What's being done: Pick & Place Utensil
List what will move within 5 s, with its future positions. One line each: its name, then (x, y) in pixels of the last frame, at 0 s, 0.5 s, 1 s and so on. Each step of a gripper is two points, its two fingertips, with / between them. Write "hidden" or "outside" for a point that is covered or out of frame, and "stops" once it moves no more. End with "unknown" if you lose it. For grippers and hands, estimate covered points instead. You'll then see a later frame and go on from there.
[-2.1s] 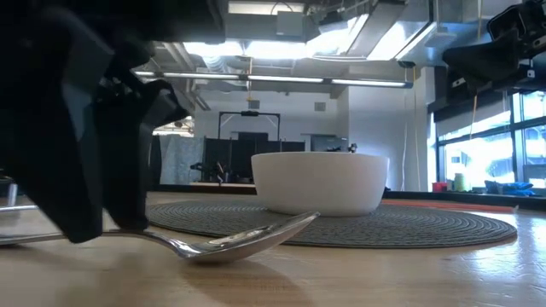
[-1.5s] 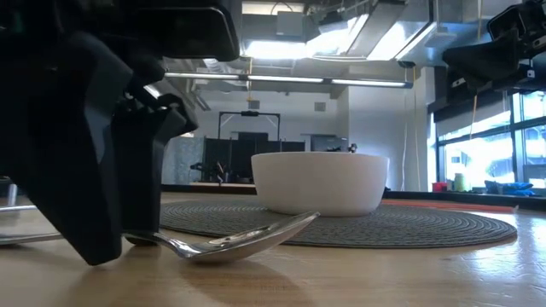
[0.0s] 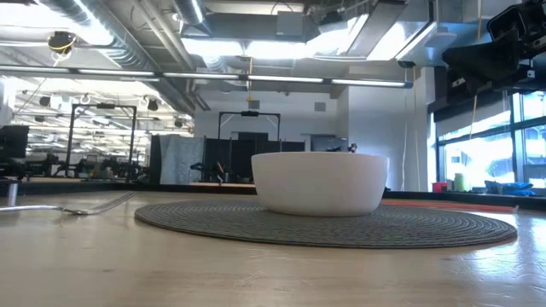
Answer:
metal spoon: hidden (160, 49) (223, 36) (290, 64) (307, 121) (306, 145) (303, 161) (301, 170) (300, 171) stops
robot's left gripper: outside (172, 50)/(172, 49) (242, 12)/(242, 12) (309, 76)/(309, 76) (296, 120)/(296, 120) (305, 146)/(304, 147) (306, 165)/(306, 165) (304, 172)/(302, 173) (304, 172)/(302, 173) (303, 174)/(301, 175) (302, 176)/(300, 177)

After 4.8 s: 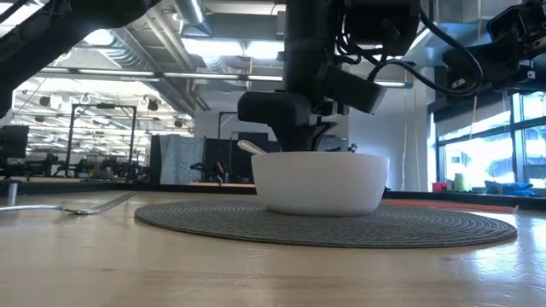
robot's left gripper: (302, 175)/(300, 177) (300, 177)/(298, 178) (292, 176)/(290, 177) (294, 170)/(291, 173) (288, 121)/(279, 126) outside outside (163, 16)/(163, 16) (140, 23)/(140, 23) (128, 23)/(128, 22) (113, 82)/(113, 82)

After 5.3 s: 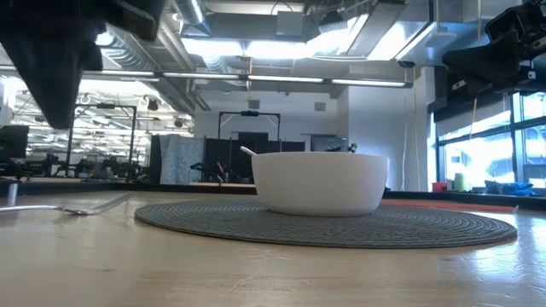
metal fork: (63, 207) (63, 207) (63, 207) (75, 165) (87, 122) (170, 90) (299, 66) (317, 118) (318, 134) (311, 122) (301, 103)
robot's left gripper: (77, 130)/(77, 130) (66, 175)/(65, 175) (53, 207)/(54, 214) (47, 229)/(47, 231) (67, 156)/(67, 157) (209, 63)/(208, 63) (309, 70)/(309, 71) (326, 124)/(326, 125) (322, 129)/(322, 129) (315, 135)/(315, 135) (316, 94)/(315, 95)

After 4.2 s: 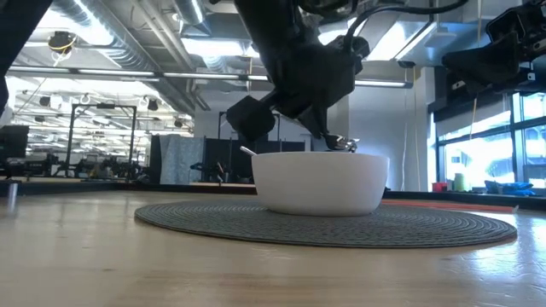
metal fork: (317, 134) (307, 115) (296, 95) (287, 84) (279, 84) (305, 118) (316, 144) hidden hidden (312, 175) (303, 177)
robot's left gripper: (321, 132)/(321, 132) (313, 130)/(313, 130) (307, 78)/(307, 78) (307, 85)/(307, 85) (288, 83)/(288, 83) (307, 118)/(306, 119) (317, 128)/(317, 128) (320, 155)/(320, 155) (325, 154)/(315, 156) (332, 117)/(322, 121) (274, 15)/(273, 15)

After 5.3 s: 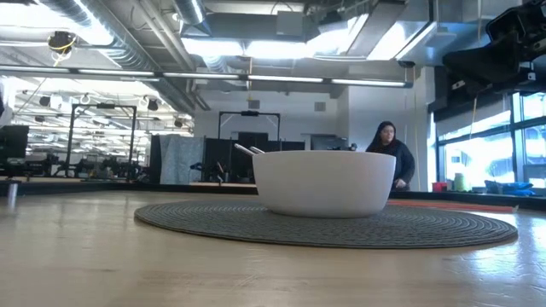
robot's left gripper: outside (179, 16)/(179, 16) (174, 50)/(174, 50) (175, 47)/(175, 47) (175, 47)/(175, 47) (175, 48)/(175, 48) (175, 49)/(175, 49) (175, 55)/(175, 55) stops
robot's right gripper: (442, 66)/(440, 67) (436, 58)/(434, 60) (430, 57)/(428, 58) (428, 57)/(426, 59) (428, 59)/(426, 60) (422, 64)/(422, 65) (403, 90)/(403, 91) (374, 139)/(374, 139) (373, 165)/(374, 170) (371, 190)/(372, 193) (375, 206)/(376, 206)

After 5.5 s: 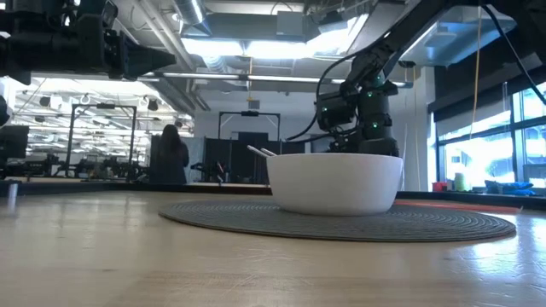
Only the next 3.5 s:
orange plastic knife: (438, 205) (433, 200) (412, 170) (418, 89) (467, 24) hidden hidden hidden
robot's right gripper: (376, 207)/(376, 207) (371, 195)/(371, 195) (370, 172)/(370, 172) (350, 38)/(350, 38) outside outside outside outside

